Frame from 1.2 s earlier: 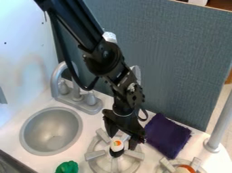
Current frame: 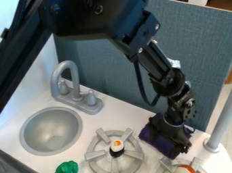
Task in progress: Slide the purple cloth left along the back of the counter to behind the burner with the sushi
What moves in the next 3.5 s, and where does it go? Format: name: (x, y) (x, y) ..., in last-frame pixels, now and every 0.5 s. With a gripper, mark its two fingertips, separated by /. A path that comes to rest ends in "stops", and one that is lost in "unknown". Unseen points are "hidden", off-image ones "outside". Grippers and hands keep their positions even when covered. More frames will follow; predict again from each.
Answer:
purple cloth: (166, 136) (166, 136) (166, 136) (166, 136) (161, 133) (148, 127) (132, 120) (118, 116)
black robot gripper: (152, 140)/(173, 156) (151, 136)/(171, 150) (149, 134)/(169, 147) (148, 132)/(167, 145) (143, 129)/(161, 141) (131, 124)/(150, 134) (111, 116)/(130, 125) (97, 112)/(116, 119)

